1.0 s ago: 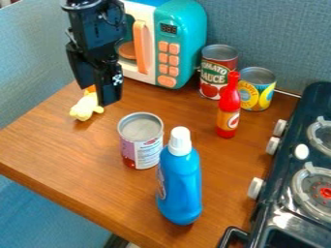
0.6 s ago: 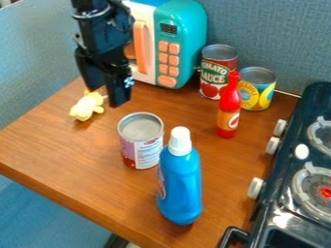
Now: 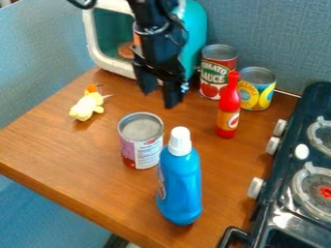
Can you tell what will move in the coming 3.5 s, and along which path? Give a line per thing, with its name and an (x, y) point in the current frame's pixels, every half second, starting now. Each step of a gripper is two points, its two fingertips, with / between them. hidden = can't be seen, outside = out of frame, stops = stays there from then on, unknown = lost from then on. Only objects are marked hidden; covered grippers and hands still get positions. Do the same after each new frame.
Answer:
purple and white labeled can: (141, 140) (141, 140) (142, 140) (123, 139) (107, 137) (97, 134) (87, 131) (79, 128)
black robot gripper: (149, 93)/(173, 107) (164, 104)/(186, 121) (160, 115)/(183, 135) (133, 116)/(154, 136) (121, 110)/(142, 129) (130, 96)/(152, 111) (139, 82)/(162, 93) (146, 71)/(170, 79)

